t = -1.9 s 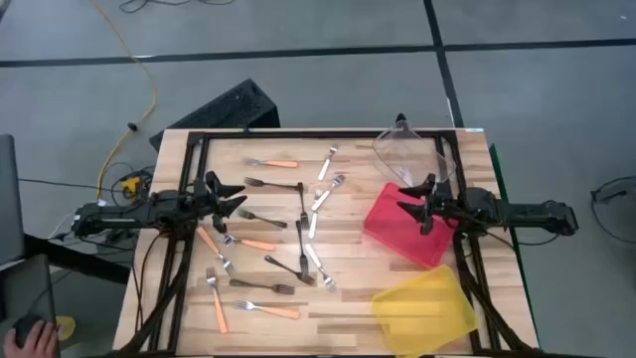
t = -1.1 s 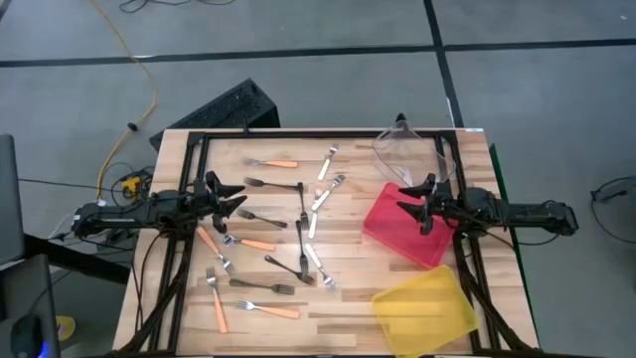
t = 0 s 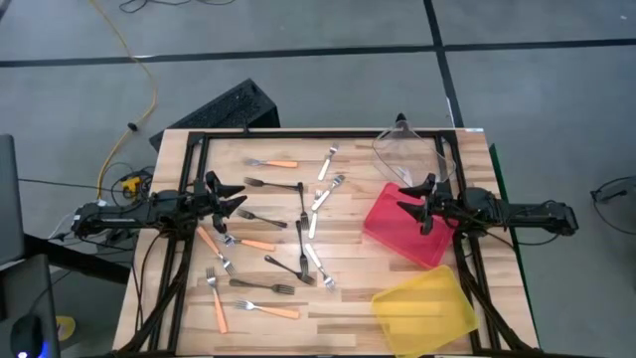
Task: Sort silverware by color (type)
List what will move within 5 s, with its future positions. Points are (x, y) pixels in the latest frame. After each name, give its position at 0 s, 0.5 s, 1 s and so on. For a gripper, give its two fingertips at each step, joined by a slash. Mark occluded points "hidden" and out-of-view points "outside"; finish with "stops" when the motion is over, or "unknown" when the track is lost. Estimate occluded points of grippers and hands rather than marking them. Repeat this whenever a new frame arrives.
robot's left gripper: (246, 189)/(248, 197) (246, 189)/(248, 197) (246, 190)/(248, 197) (250, 198)/(250, 206) (242, 211)/(239, 219) (240, 198)/(239, 206) stops
robot's right gripper: (396, 202)/(398, 189) (402, 192)/(401, 185) (404, 187)/(403, 180) (434, 197)/(427, 182) (357, 212)/(358, 198) (339, 198)/(338, 183) (333, 188)/(330, 174) (330, 198)/(325, 186) (332, 193)/(328, 181) (330, 195)/(327, 186) (329, 190)/(329, 189)

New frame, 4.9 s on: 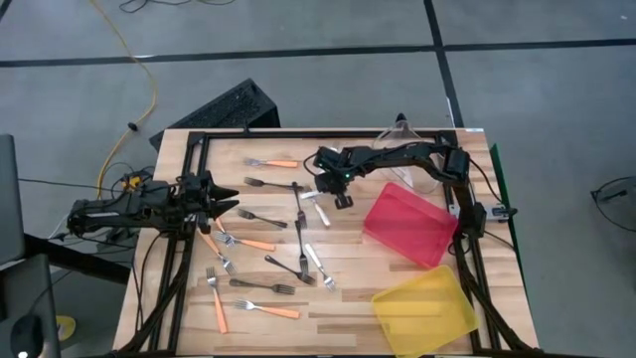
white-handled fork: (322, 191) (324, 188) hidden hidden hidden (399, 154) (407, 162) (409, 165) stops
robot's left gripper: (240, 194)/(240, 201) (240, 194)/(240, 201) (239, 192)/(240, 200) (237, 184)/(239, 191) (235, 178)/(237, 185) stops
robot's right gripper: (329, 191)/(329, 190) (329, 188)/(329, 188) (328, 180)/(328, 180) (335, 151)/(335, 151) (384, 140)/(384, 140) (413, 158)/(414, 158) (410, 165)/(410, 165) (411, 169)/(411, 169) (410, 173)/(412, 171) (404, 159)/(409, 156) (373, 159)/(377, 155)

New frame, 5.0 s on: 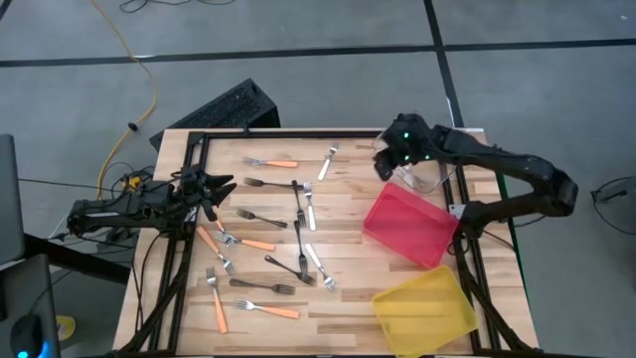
orange-handled fork: (248, 243) (248, 243) (248, 243) (248, 243) (248, 243) (248, 243) (248, 243) (248, 243) (252, 238) (256, 233) (259, 228)
robot's left gripper: (234, 177)/(237, 184) (244, 188)/(246, 196) (256, 194)/(257, 207) (249, 218)/(248, 230) (251, 225)/(250, 238) (254, 235)/(254, 248) (255, 235)/(254, 248) (257, 238)/(255, 251) (256, 241)/(255, 248) (258, 242)/(258, 244) (269, 229)/(269, 233)
robot's right gripper: (373, 159)/(377, 155) (355, 187)/(356, 180) (352, 204)/(352, 194) (353, 208)/(353, 198) stops

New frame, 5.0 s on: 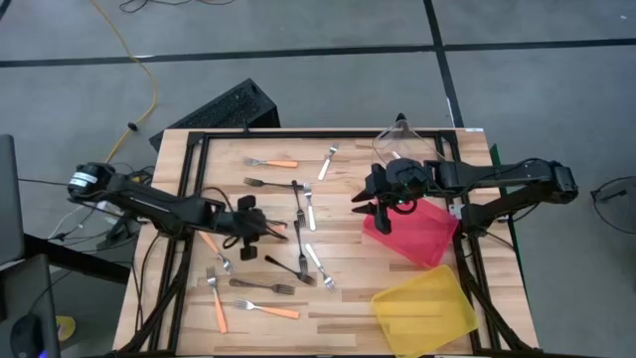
orange-handled fork: (259, 228) (263, 218) (254, 206) (266, 196) (272, 198) (277, 200) (283, 202) (290, 202) (293, 199) (330, 176) (369, 174)
robot's left gripper: (269, 229)/(269, 233) (278, 218)/(278, 222) (269, 203)/(269, 208) (279, 188)/(279, 193) (282, 183)/(283, 188) (288, 193)/(289, 197) (296, 195)/(296, 200) (297, 196)/(298, 200) (299, 192)/(300, 199) (297, 186)/(300, 202) (287, 184)/(290, 199)
robot's right gripper: (352, 212)/(352, 202) (348, 210)/(348, 200) (337, 204)/(336, 193) (312, 211)/(312, 197) (295, 209)/(297, 187) (289, 211)/(290, 188) (289, 210)/(290, 188) (290, 204)/(290, 199) (291, 203)/(291, 201) (314, 184)/(314, 182) (371, 177)/(372, 175)

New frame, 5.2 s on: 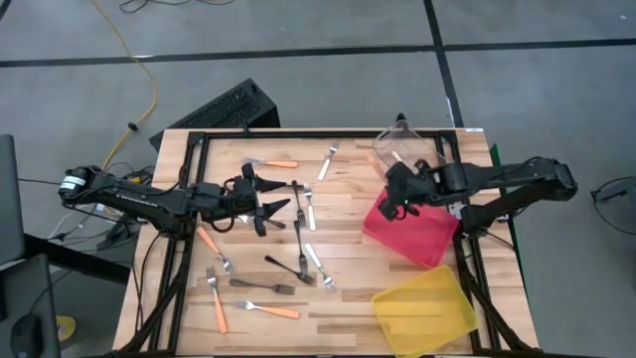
orange-handled fork: (386, 179) (399, 210) (399, 217) (399, 225) (401, 229) (400, 232) stops
robot's left gripper: (286, 184)/(290, 198) (287, 185)/(290, 199) (287, 185)/(290, 199) (287, 186)/(290, 200) (286, 186)/(290, 200) (286, 186)/(290, 200) (286, 185)/(290, 199) (286, 184)/(290, 198) (286, 184)/(290, 198) (286, 185)/(290, 199) (284, 203)/(285, 218)
robot's right gripper: (386, 186)/(387, 184) (402, 219)/(403, 217) (408, 234)/(409, 232) (404, 238)/(405, 236) (407, 238)/(408, 236) (406, 241)/(407, 239) (406, 244)/(408, 241) (406, 243)/(408, 241) (406, 244)/(408, 240) stops

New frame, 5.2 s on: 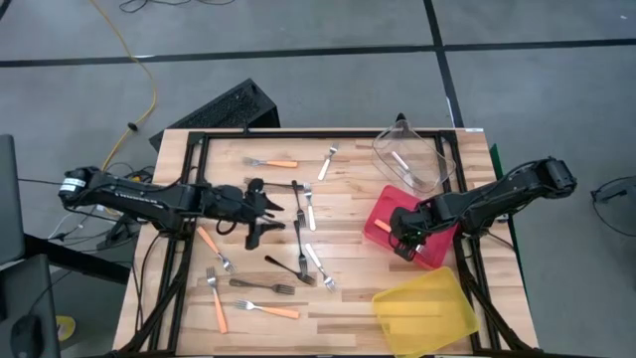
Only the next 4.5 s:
dark metal fork: (262, 286) (262, 286) (262, 286) (262, 286) (262, 286) (263, 284) (264, 282) (269, 272) (277, 256) (286, 240)
robot's left gripper: (283, 210)/(283, 225) (294, 236)/(290, 249) (282, 262)/(276, 274) (273, 273)/(269, 287) (274, 277)/(271, 292) (276, 280)/(274, 293) (273, 283)/(273, 285) (273, 282)/(273, 282) (279, 256)/(279, 256) (291, 238)/(291, 238)
robot's right gripper: (401, 243)/(405, 235) (400, 243)/(404, 235) (399, 243)/(402, 236) (398, 243)/(402, 235) (397, 243)/(400, 235) (397, 242)/(400, 235) (396, 242)/(400, 235) (392, 240)/(395, 232) (384, 239)/(387, 231) (357, 230)/(357, 219)

